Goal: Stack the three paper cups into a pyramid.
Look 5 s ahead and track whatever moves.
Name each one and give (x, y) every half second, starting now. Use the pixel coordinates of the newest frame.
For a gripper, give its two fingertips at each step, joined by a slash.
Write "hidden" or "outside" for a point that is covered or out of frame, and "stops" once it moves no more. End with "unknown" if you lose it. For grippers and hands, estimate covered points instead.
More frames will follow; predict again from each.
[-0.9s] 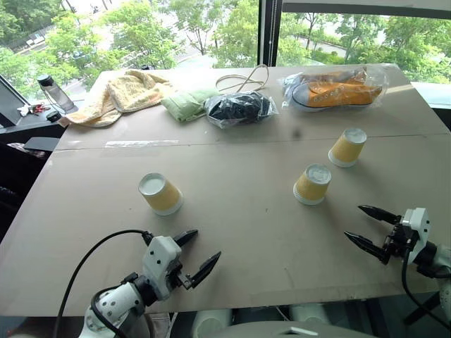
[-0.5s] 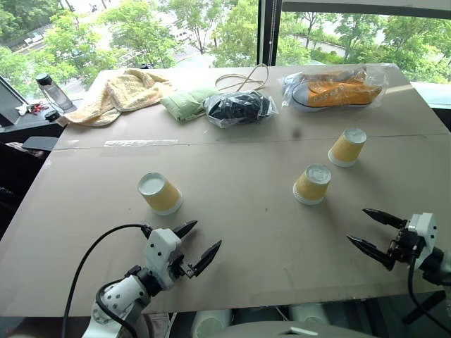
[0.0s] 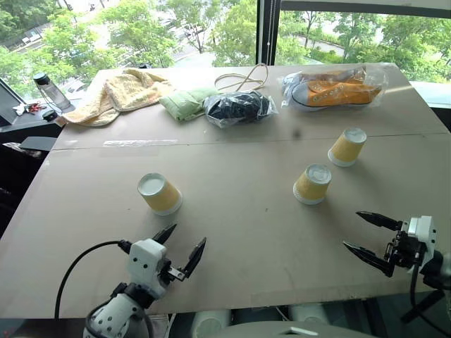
yellow paper cup: (161, 194) (165, 191) (164, 188) (188, 180) (231, 180) (238, 180) (236, 180) (236, 180) (233, 180) (230, 180) (227, 180)
yellow paper cup: (312, 184) (317, 186) (317, 186) (317, 186) (317, 186) (316, 185) (314, 184) (314, 184) (313, 183) (269, 180) (260, 183)
left gripper: (177, 224)/(206, 237) (133, 185)/(172, 193) (138, 178)/(172, 182) (171, 167)/(196, 173) (220, 163)/(239, 176) (224, 164)/(244, 185) (216, 167)/(234, 197) (216, 173)/(225, 213) (216, 180)/(223, 222) (182, 186)/(195, 222) (173, 186)/(188, 220)
right gripper: (342, 242)/(356, 213) (321, 237)/(330, 198) (317, 233)/(326, 192) (314, 222)/(325, 181) (314, 217)/(327, 178) (315, 201)/(333, 170) (314, 184)/(338, 162) (309, 184)/(331, 164) (311, 183)/(327, 169) (267, 182)/(281, 165) (257, 184)/(270, 168)

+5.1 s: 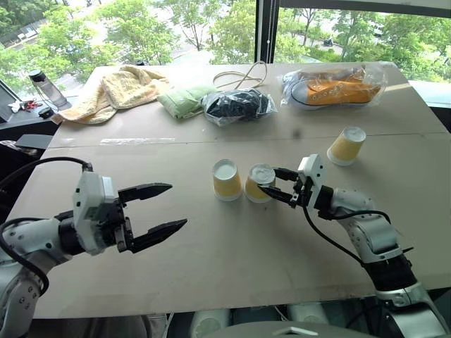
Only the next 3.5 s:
yellow paper cup: (346, 146) (346, 146) (349, 147) (347, 147) (346, 146) (318, 139) (261, 132) (240, 156)
left gripper: (173, 186)/(187, 220) (172, 183)/(187, 217) (176, 171)/(192, 205) (190, 159)/(206, 194) (204, 146)/(220, 183) (199, 153)/(215, 187) (177, 174)/(193, 204) (175, 176)/(192, 206)
right gripper: (257, 185)/(270, 168) (248, 187)/(263, 164) (274, 170)/(292, 144) (299, 156)/(321, 139) (325, 142)/(350, 134) (310, 131)/(332, 121) (251, 128)/(273, 106) (228, 156)/(247, 132)

